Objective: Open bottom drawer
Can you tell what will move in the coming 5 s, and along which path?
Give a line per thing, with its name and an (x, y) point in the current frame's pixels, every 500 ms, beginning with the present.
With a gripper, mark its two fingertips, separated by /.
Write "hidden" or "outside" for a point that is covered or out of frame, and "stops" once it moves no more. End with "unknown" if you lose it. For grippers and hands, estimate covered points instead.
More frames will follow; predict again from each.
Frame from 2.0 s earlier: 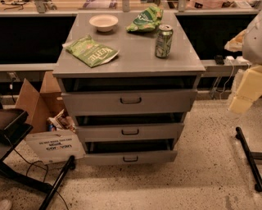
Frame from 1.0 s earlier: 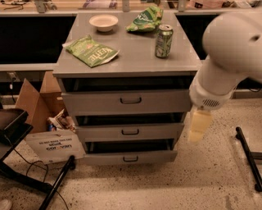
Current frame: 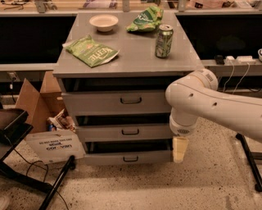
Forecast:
robot gripper with yellow fingers: (178, 162)/(176, 153) (170, 169)/(169, 159) (164, 178)/(163, 168) (164, 178)/(163, 167) (162, 176)/(161, 165) (161, 177)/(161, 166) (156, 180)/(156, 169) (153, 177)/(153, 166) (151, 174)/(151, 164) (163, 170)/(162, 162) (164, 173)/(163, 165)

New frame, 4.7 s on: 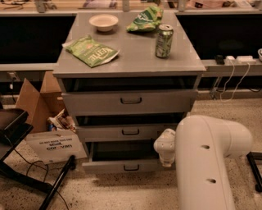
grey drawer with black handle: (130, 156) (130, 157) (130, 158) (130, 158) (130, 158) (130, 159) (130, 162) (131, 164) stops
robot gripper with yellow fingers: (166, 168)/(165, 161) (163, 175)/(162, 167) (160, 183)/(159, 172) (155, 186)/(154, 174) (148, 185)/(148, 174) (151, 183)/(151, 173) (154, 181)/(153, 175) (155, 180)/(155, 176) (155, 180)/(154, 176) (156, 181)/(155, 177) (157, 183)/(156, 179)

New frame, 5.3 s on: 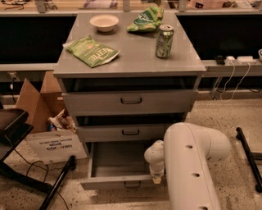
grey drawer with black handle: (131, 166) (131, 166) (131, 167) (131, 169) (131, 171) (131, 173) (131, 176) (131, 178) (131, 179) (132, 181) (132, 182)
robot gripper with yellow fingers: (157, 183)/(157, 179) (158, 184)/(157, 180) (159, 186)/(158, 182) (160, 190)/(160, 186) (162, 194)/(161, 190) (164, 198)/(163, 194) (165, 202)/(165, 198) (168, 207)/(168, 203) (169, 208)/(169, 205) (171, 208)/(170, 208) (172, 208)/(171, 208)

